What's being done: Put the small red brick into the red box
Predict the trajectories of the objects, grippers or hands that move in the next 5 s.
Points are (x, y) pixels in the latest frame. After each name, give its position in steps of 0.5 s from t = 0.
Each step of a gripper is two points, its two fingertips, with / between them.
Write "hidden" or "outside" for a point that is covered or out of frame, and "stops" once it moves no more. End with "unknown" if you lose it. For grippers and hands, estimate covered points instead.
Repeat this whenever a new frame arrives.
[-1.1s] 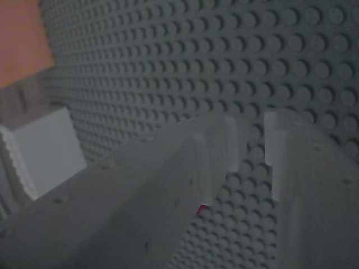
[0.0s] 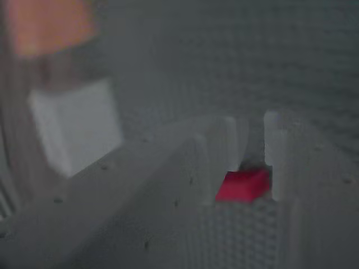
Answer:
small red brick: (237, 176) (218, 145) (199, 114) (192, 96) (194, 87) (195, 78) (211, 108) (224, 119) (233, 119) (250, 111) (270, 99)
white robot gripper: (242, 141)/(266, 138) (225, 139)/(266, 138) (208, 137)/(266, 138) (194, 136)/(266, 138) (184, 135)/(266, 138) (173, 134)/(266, 138) (186, 136)/(266, 138) (198, 137)/(266, 138) (207, 138)/(266, 138) (205, 137)/(266, 138) (194, 136)/(266, 138)

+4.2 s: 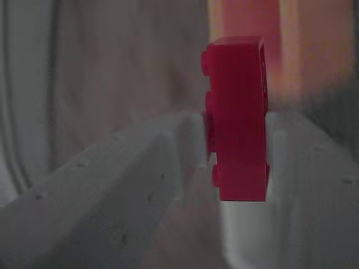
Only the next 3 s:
small red brick: (237, 118) (258, 106) (279, 95) (295, 85) hidden hidden hidden
white robot gripper: (211, 138)/(266, 138) (200, 137)/(266, 138) (190, 135)/(266, 138) (188, 135)/(266, 138) (222, 139)/(266, 138) (242, 141)/(266, 138) (242, 141)/(266, 138)

